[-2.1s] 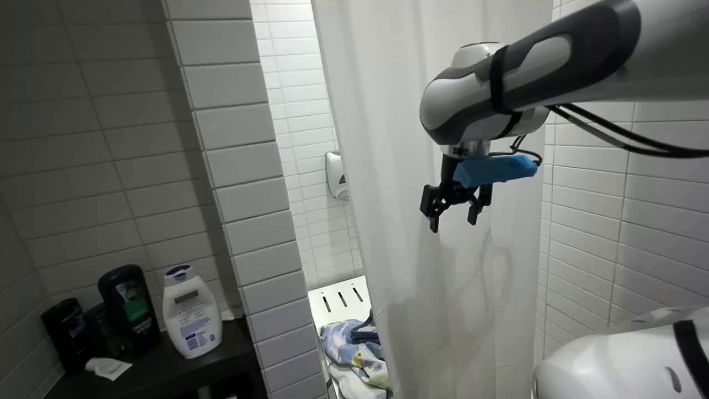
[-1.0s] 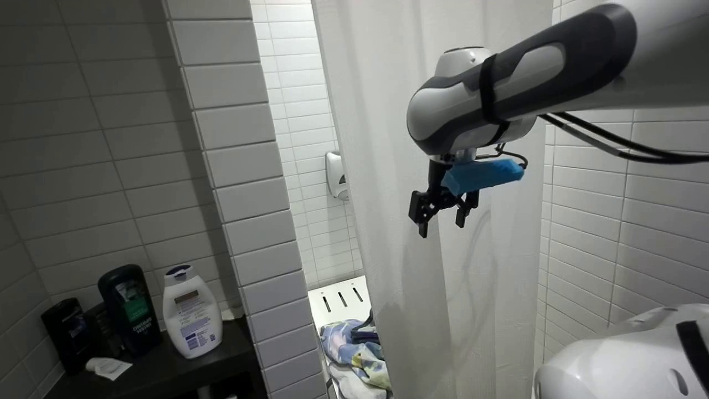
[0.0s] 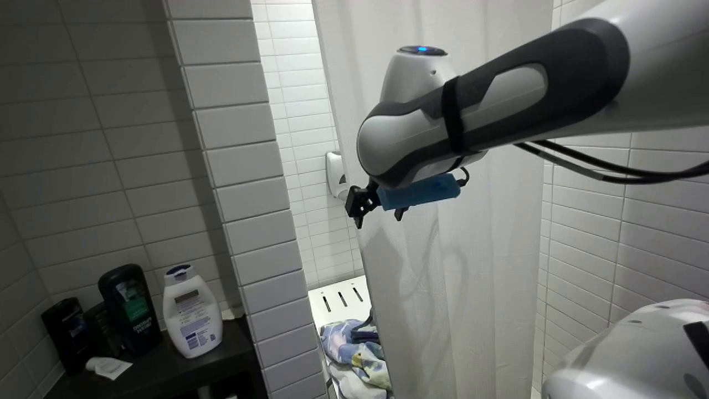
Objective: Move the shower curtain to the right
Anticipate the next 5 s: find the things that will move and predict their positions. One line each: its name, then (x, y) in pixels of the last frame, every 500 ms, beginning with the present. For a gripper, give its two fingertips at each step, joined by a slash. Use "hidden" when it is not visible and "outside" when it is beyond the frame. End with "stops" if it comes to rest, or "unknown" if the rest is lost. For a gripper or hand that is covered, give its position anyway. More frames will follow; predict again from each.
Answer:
white shower curtain: (445, 188) (445, 188) (446, 188) (451, 188) (460, 188) (473, 188) (483, 185) (488, 189) stops
black two-finger gripper: (359, 227)/(399, 219) (342, 206)/(384, 199) (340, 184)/(382, 180) (355, 168)/(397, 162) (378, 149)/(417, 142) (408, 142)/(436, 128) (456, 124)/(477, 107) (480, 104)/(500, 88) (501, 89)/(521, 73) (508, 86)/(528, 70) (513, 84)/(533, 69)

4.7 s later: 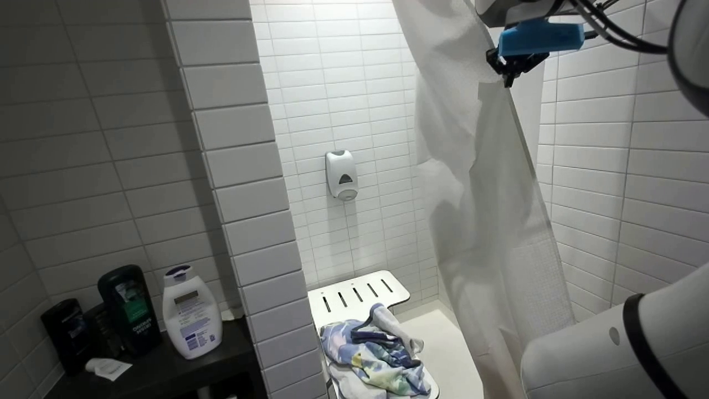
white shower curtain: (491, 193) (492, 193) (513, 190) (535, 188) (557, 185) (552, 188) (550, 189) (545, 191) (537, 195) (538, 198) (546, 199)
black two-finger gripper: (507, 86)/(527, 71) (516, 82)/(536, 68) (546, 69)/(569, 57) (578, 55)/(605, 45) (609, 41)/(640, 33) (609, 47)/(640, 39) (605, 48)/(637, 41) (588, 57)/(622, 49) (570, 68)/(606, 60) (567, 80)/(605, 73) (571, 91)/(610, 83)

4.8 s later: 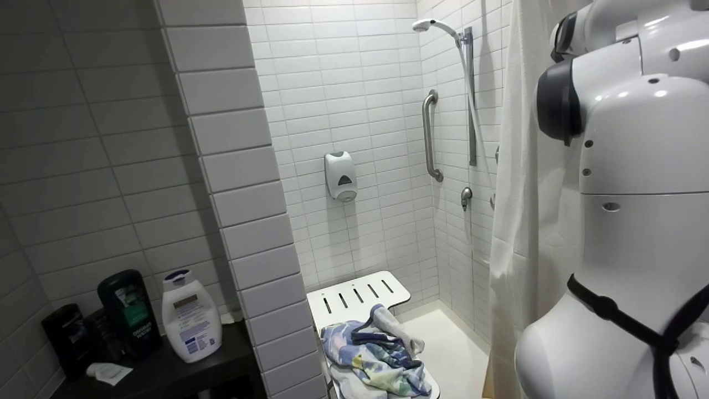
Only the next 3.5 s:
black two-finger gripper: (571, 90)/(609, 82) (571, 92)/(610, 84) (571, 94)/(611, 86) (566, 94)/(609, 86) (561, 92)/(605, 86) (545, 94)/(589, 88) (533, 109)/(576, 104) (509, 131)/(547, 122)

